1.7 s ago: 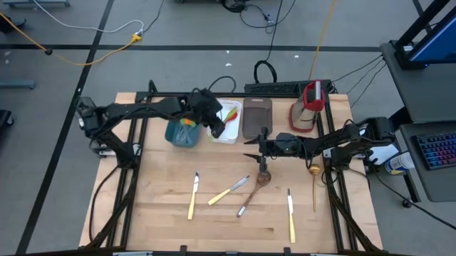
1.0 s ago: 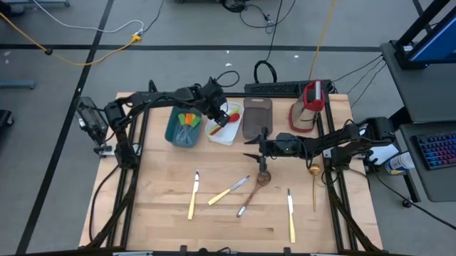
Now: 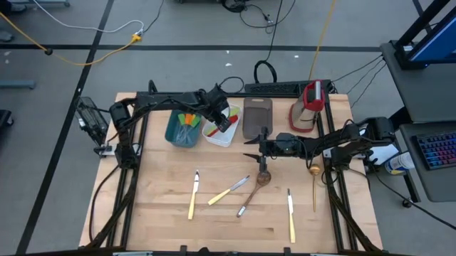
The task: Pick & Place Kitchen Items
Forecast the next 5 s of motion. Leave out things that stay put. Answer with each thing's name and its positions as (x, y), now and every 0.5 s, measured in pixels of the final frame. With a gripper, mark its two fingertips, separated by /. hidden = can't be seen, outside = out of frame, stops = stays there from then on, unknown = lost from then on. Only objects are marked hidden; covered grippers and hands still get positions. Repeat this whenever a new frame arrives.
robot's left gripper: (224, 121)/(225, 122) (224, 124)/(225, 124) (224, 122)/(227, 126) (228, 118)/(230, 123) (227, 136)/(229, 142) (229, 142)/(231, 149) (229, 140)/(231, 146) stops
robot's right gripper: (243, 153)/(244, 143) (243, 153)/(244, 143) (243, 153)/(244, 144) (244, 157)/(245, 148) (247, 159)/(248, 151) (251, 161)/(253, 153) (269, 166)/(273, 159) (291, 186)/(297, 182) (310, 186)/(319, 184) stops

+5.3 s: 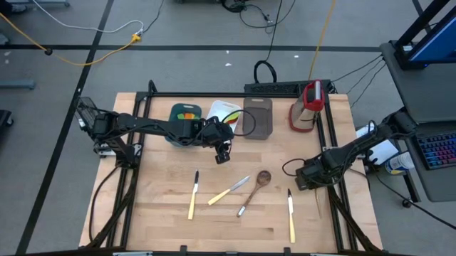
gold metal spoon: (315, 192) (313, 192) (301, 182) (285, 166) (269, 150) (261, 141) (251, 134) (242, 130) (234, 126) (227, 124) (226, 121)
robot's left gripper: (229, 137)/(231, 143) (229, 137)/(231, 143) (229, 137)/(231, 143) (232, 135)/(234, 141) (228, 127)/(230, 133) (217, 116)/(220, 122) (220, 124)/(223, 130) (226, 128)/(228, 133) (226, 128)/(228, 134) (224, 127)/(226, 131) (225, 130)/(225, 130)
robot's right gripper: (312, 183)/(317, 182) (311, 183)/(312, 183) (297, 176)/(298, 176) (275, 164)/(275, 164) (266, 146)/(266, 145) (260, 137)/(260, 137) (249, 132)/(249, 132) (240, 127)/(240, 127) (230, 122)/(230, 122) stops

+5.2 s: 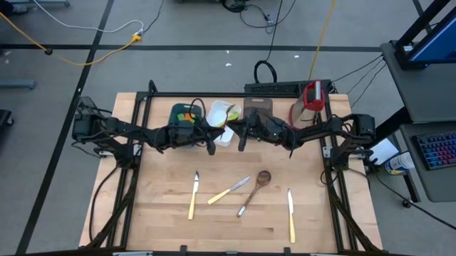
robot's left gripper: (225, 130)/(225, 130) (219, 130)/(219, 130) (213, 135)/(213, 135) (212, 129)/(212, 129) (206, 130)/(206, 130) (210, 124)/(211, 125) (209, 123)/(211, 125) (211, 125)/(213, 128) (214, 125)/(216, 130) (216, 131)/(218, 137) (216, 135)/(219, 141)
robot's right gripper: (227, 125)/(227, 123) (227, 130)/(229, 125) (228, 131)/(230, 126) (228, 130)/(230, 125) (227, 130)/(230, 125) (227, 130)/(230, 125) (226, 142)/(227, 135) (236, 174)/(233, 165) (252, 194)/(246, 187) (255, 195)/(250, 188) (254, 195)/(250, 190)

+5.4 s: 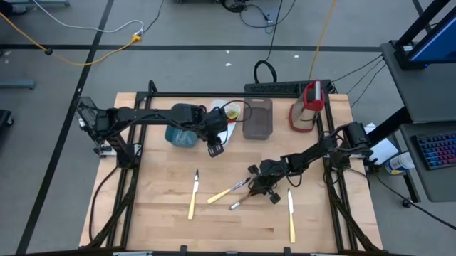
wooden spoon: (253, 193) (251, 182) (249, 170) (247, 158) (245, 155) (243, 151) (242, 148) (241, 148) (236, 144) (229, 138) (210, 123)
robot's left gripper: (217, 137)/(219, 143) (223, 139)/(225, 145) (215, 122)/(217, 129) (226, 143)/(225, 150) (231, 146)/(231, 152) (231, 146)/(231, 152) (232, 145)/(232, 151) (232, 146)/(232, 149) (232, 145)/(232, 147) (223, 140)/(224, 141) (205, 124)/(206, 125)
robot's right gripper: (251, 193)/(250, 191) (247, 184)/(246, 183) (245, 169)/(244, 168) (242, 159)/(241, 157) (238, 154)/(238, 153) (237, 150)/(237, 148) (237, 150)/(237, 148) (237, 150)/(237, 148) (236, 150)/(236, 146) (234, 156)/(234, 148) (234, 158)/(234, 150)

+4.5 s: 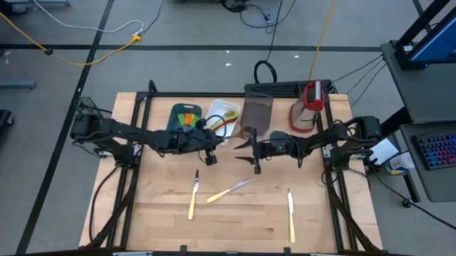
wooden spoon: (228, 137) (209, 122) (203, 121) (205, 123) (207, 124) stops
robot's left gripper: (224, 139)/(224, 141) (204, 123)/(204, 124) (201, 119)/(201, 121) (206, 116)/(206, 121) (206, 116)/(208, 124) (215, 140)/(216, 149) (214, 154)/(216, 162) (197, 172)/(202, 177) (190, 191)/(196, 194) (189, 204)/(196, 206) (185, 201)/(187, 202)
robot's right gripper: (234, 156)/(234, 149) (234, 158)/(234, 150) (234, 158)/(234, 150) (235, 158)/(234, 150) (235, 159)/(235, 152) (237, 168)/(235, 159) (238, 174)/(235, 165) (238, 174)/(235, 165) (238, 174)/(235, 164) (236, 169)/(234, 159) (236, 163)/(233, 153)

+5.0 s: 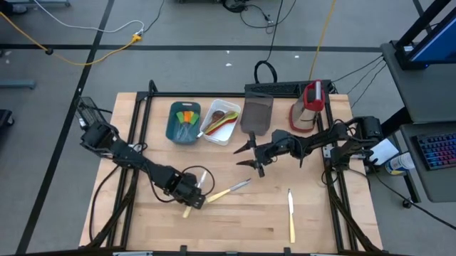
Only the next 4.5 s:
yellow-handled knife: (195, 194) (196, 196) (195, 196) (191, 186) (190, 183) (202, 166) (224, 149) (240, 135) (243, 126) (243, 120)
robot's left gripper: (185, 201)/(188, 202) (185, 198)/(188, 201) (185, 197)/(187, 201) (178, 184)/(180, 187) (180, 184)/(181, 186) (195, 171)/(196, 173) (215, 151)/(216, 153) (236, 137)/(237, 140) (240, 127)/(241, 130) (240, 120)/(241, 123)
robot's right gripper: (236, 163)/(233, 153) (236, 162)/(233, 153) (236, 163)/(234, 153) (236, 163)/(234, 153) (236, 163)/(234, 153) (235, 162)/(233, 152) (236, 163)/(234, 154) (233, 150)/(234, 141) (234, 134)/(237, 126) (231, 126)/(233, 120)

